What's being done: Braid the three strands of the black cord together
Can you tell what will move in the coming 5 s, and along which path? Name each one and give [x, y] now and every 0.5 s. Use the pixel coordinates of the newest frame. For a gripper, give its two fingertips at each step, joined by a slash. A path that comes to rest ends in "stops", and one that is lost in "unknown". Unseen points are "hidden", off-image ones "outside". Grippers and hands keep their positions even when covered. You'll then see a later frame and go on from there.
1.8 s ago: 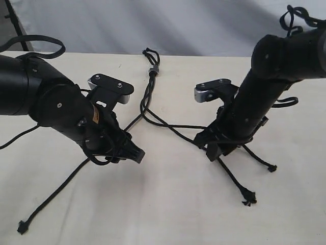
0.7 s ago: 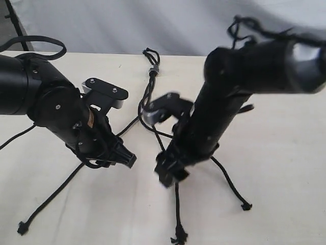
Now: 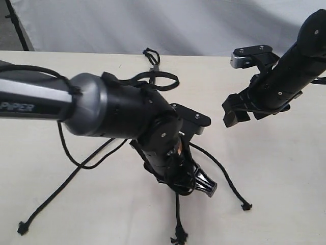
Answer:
black three-strand cord: [142, 145] [141, 144] [133, 141] [127, 142] [148, 148] stops
robot's left gripper: [172, 175]/[193, 188] [179, 186]/[187, 192] [148, 163]/[149, 164] [88, 148]/[89, 149] [120, 184]/[120, 185] [111, 154]/[111, 154] [95, 171]/[100, 175] [52, 122]/[74, 125] [51, 117]/[72, 120] stops
robot's right gripper: [226, 123]/[254, 116] [226, 122]/[254, 116] [226, 122]/[253, 115] [225, 121]/[253, 115] [225, 118]/[253, 112] [225, 117]/[253, 111] [221, 120]/[248, 114] [139, 202]/[165, 174] [145, 224]/[157, 206] [158, 172]/[158, 170] [193, 156]/[194, 155]

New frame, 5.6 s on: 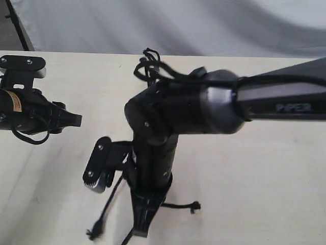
black three-strand cord: [147, 149] [150, 149] [152, 149] [152, 149] [152, 149] [150, 148] [142, 145] [144, 146] [153, 148] stops
robot's left gripper: [50, 118]/[72, 121] [50, 118]/[72, 121] [50, 118]/[71, 121] [109, 162]/[128, 176] [132, 196]/[148, 217] [137, 214]/[138, 216] [103, 163]/[103, 164] [111, 185]/[111, 186] [122, 181]/[123, 182] [124, 177]/[129, 184] [117, 136]/[136, 157]
robot's right gripper: [146, 205]/[147, 203] [192, 172]/[193, 171] [193, 193]/[203, 166] [193, 97]/[230, 64] [220, 89]/[262, 65] [217, 93]/[257, 69] [217, 93]/[257, 69] [217, 93]/[257, 69] [216, 92]/[256, 68] [215, 93]/[255, 70] [206, 91]/[249, 76]

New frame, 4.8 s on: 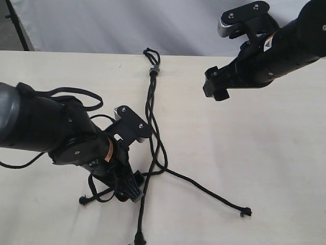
robot's left gripper: [112, 160]/[137, 189] [102, 83]/[104, 84] [74, 33]/[75, 34] [32, 47]/[34, 48] outside outside outside outside outside stops
robot's right gripper: [207, 92]/[250, 75] [224, 79]/[233, 75] [227, 50]/[229, 50] [227, 50]/[229, 49] [227, 50]/[229, 49] [227, 50]/[229, 49] [227, 50]/[229, 49] [227, 50]/[229, 49] [227, 50]/[229, 49] [259, 52]/[260, 52] [310, 131]/[312, 130]

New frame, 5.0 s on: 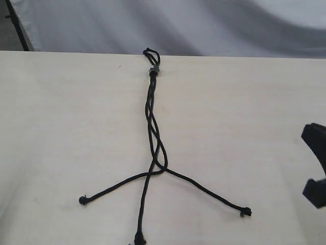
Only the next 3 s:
robot's right gripper: [310, 131]/[312, 130] outside outside outside outside stops

